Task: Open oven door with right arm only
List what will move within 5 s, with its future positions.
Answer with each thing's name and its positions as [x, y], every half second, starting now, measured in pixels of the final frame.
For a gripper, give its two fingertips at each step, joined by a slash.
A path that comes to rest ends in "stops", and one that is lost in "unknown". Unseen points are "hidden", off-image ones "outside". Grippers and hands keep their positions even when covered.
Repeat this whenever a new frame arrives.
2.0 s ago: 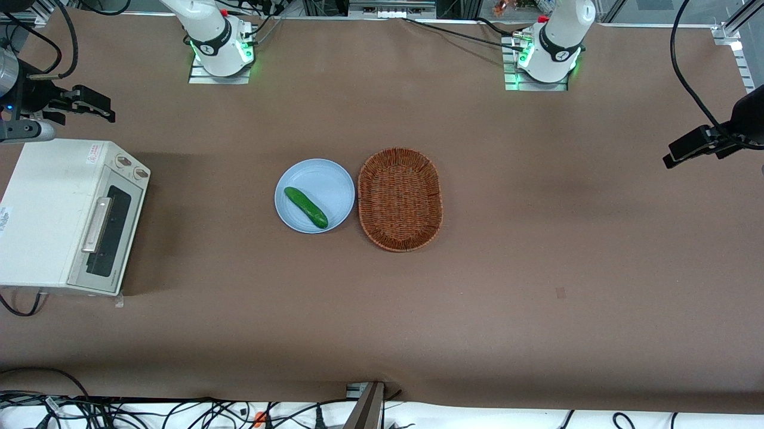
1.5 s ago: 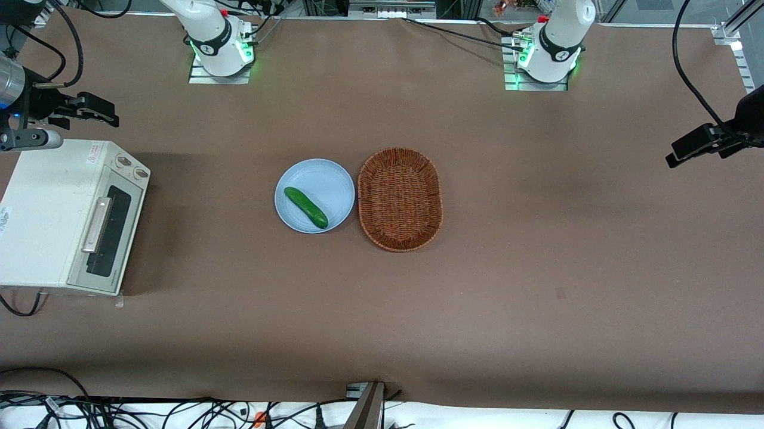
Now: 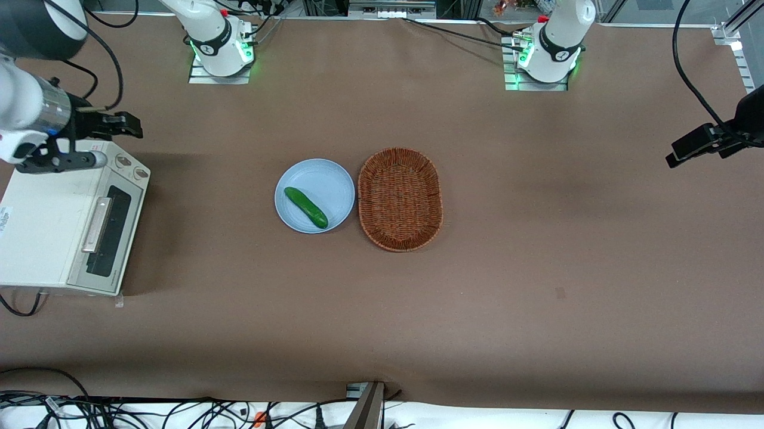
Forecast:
toaster oven door: [105, 231] [105, 231] [105, 231] [105, 231] [105, 231] [105, 231] [105, 231] [107, 231] [109, 231] [122, 233] [137, 236]
gripper: [111, 137]/[140, 134] [139, 160]/[140, 160] [126, 182]/[127, 182] [104, 191]/[105, 191] [100, 202]/[101, 202] [95, 206]/[95, 206] [97, 210]/[98, 210] [98, 210]/[99, 210] [106, 211]/[107, 211] [124, 214]/[125, 214] [167, 225]/[168, 225]

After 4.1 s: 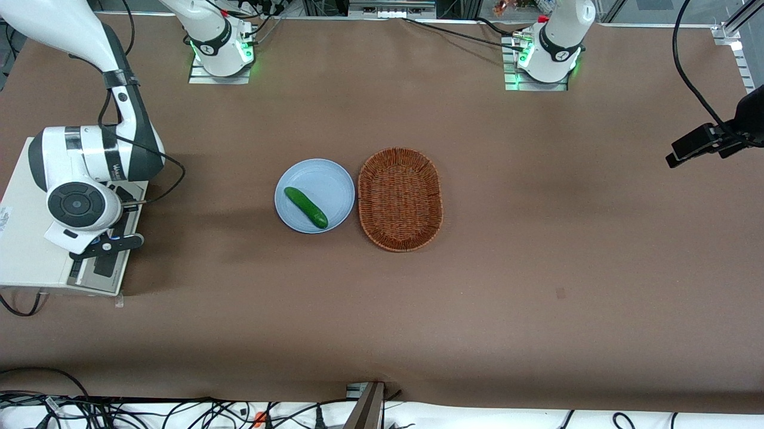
toaster oven door: [110, 231] [125, 234] [140, 237] [155, 239] stops
gripper: [109, 212]/[109, 212] [130, 215]/[130, 215] [172, 227]/[172, 227] [189, 234]/[189, 234] [193, 236]/[194, 236] [194, 236]/[194, 236] [194, 231]/[194, 231] [192, 226]/[193, 226] [184, 222]/[184, 222] [160, 206]/[171, 206] [127, 181]/[161, 179]

